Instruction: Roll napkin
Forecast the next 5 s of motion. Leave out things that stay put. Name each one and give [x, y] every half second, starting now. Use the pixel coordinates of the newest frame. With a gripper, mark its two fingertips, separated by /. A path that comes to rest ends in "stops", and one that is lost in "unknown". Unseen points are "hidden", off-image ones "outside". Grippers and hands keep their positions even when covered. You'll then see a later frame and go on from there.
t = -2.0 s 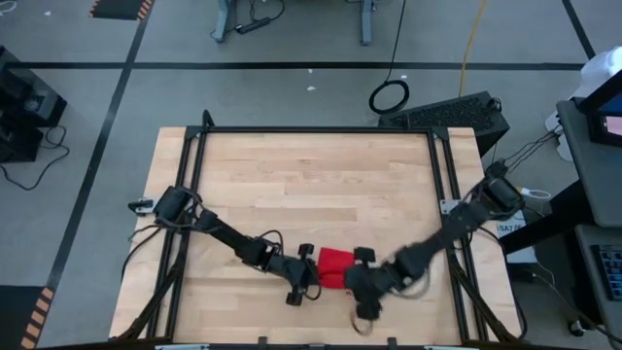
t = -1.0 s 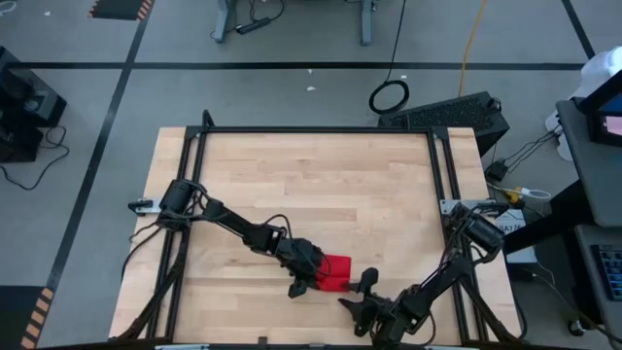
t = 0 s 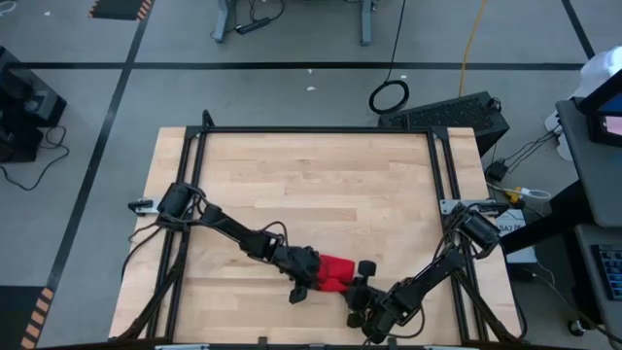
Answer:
robot's left gripper: [317, 285]/[317, 288] [317, 274]/[315, 285] [320, 290]/[317, 302] [321, 283]/[317, 294] stops
robot's right gripper: [338, 287]/[340, 282] [340, 288]/[341, 285] [340, 291]/[342, 288] [341, 292]/[342, 289] [341, 292]/[342, 289] [344, 300]/[345, 291] [349, 322]/[351, 307] [337, 307]/[340, 293] [336, 304]/[340, 290] [338, 301]/[342, 287] [338, 295]/[342, 282]

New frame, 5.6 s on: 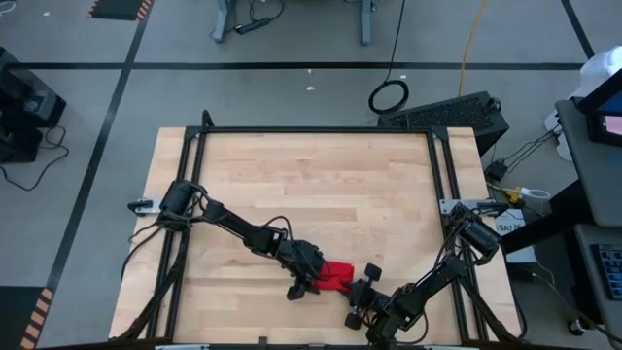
red cloth napkin: [332, 276] [332, 277] [331, 278] [329, 280] [328, 282] [330, 284] [331, 287] stops
robot's right gripper: [342, 287]/[343, 284] [342, 287]/[343, 285] [339, 290]/[340, 288] [337, 293]/[338, 291] [335, 295]/[337, 292] [341, 316]/[341, 299] [343, 315]/[343, 300] [337, 303]/[340, 290] [334, 298]/[337, 289] [335, 299]/[336, 295] [335, 300]/[336, 296]

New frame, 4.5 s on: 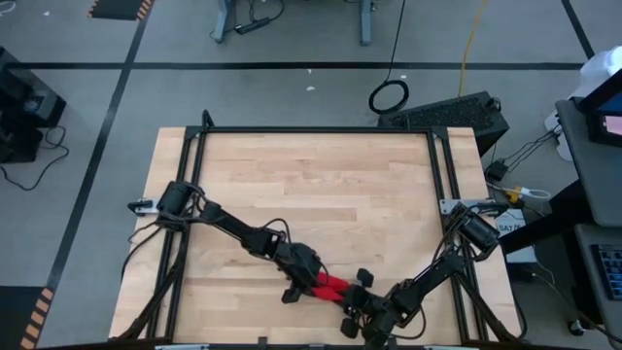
robot's right gripper: [335, 299]/[336, 295] [335, 300]/[336, 296] [333, 303]/[335, 299] [333, 303]/[334, 299] [333, 303]/[334, 299] [332, 303]/[334, 299] [342, 319]/[344, 299] [342, 324]/[344, 302] [337, 315]/[340, 299] stops

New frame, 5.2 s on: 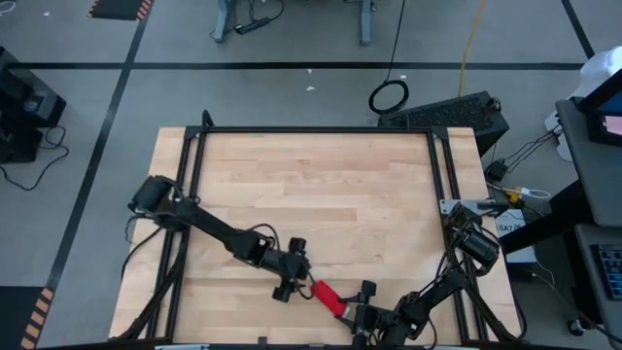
robot's left gripper: [310, 268]/[305, 286] [328, 299]/[325, 305] [326, 295]/[326, 296] [325, 296]/[325, 296] [325, 296]/[325, 297] [326, 294]/[324, 299] [324, 292]/[324, 293] stops
robot's right gripper: [337, 315]/[340, 300] [337, 315]/[340, 300] [337, 316]/[340, 301] [337, 314]/[341, 300] [334, 306]/[334, 305] [334, 305]/[334, 305] [334, 306]/[334, 306] [329, 304]/[330, 304] stops

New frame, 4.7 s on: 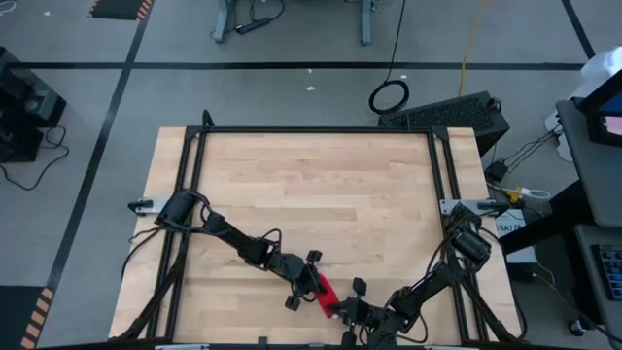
robot's left gripper: [324, 291]/[324, 292] [323, 292]/[323, 293] [320, 291]/[320, 292] [320, 290]/[319, 290] [319, 283]/[319, 284] [322, 279]/[322, 280] [322, 274]/[321, 275] [322, 273]/[321, 274] [315, 257]/[315, 258] [311, 224]/[311, 225] [298, 221]/[298, 222]
robot's right gripper: [326, 305]/[326, 305] [326, 307]/[326, 307] [325, 309]/[325, 309] [324, 309]/[324, 309] [326, 301]/[326, 301] [326, 301]/[326, 301] [326, 302]/[326, 302] [325, 304]/[325, 304] [350, 275]/[350, 275] [372, 238]/[372, 238] [373, 226]/[373, 226]

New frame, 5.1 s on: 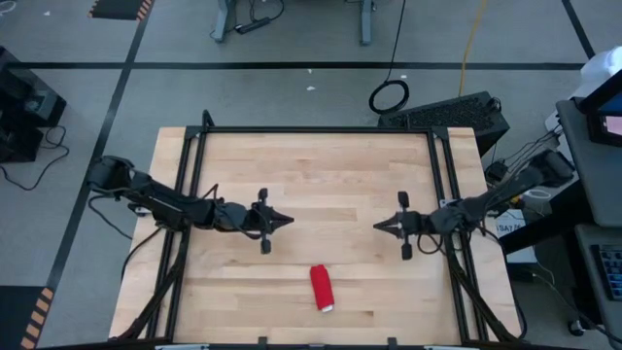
robot's left gripper: [295, 220]/[295, 221] [282, 213]/[282, 214] [271, 212]/[271, 212] [264, 212]/[264, 213] [263, 216]/[263, 217] [263, 218]/[263, 218] [262, 220]/[262, 220] [261, 217]/[261, 218] stops
robot's right gripper: [374, 226]/[374, 226] [374, 224]/[374, 224] [374, 224]/[374, 224] [373, 219]/[373, 219] [374, 211]/[374, 211] [384, 214]/[384, 214] [392, 215]/[392, 215] [390, 207]/[390, 207] stops

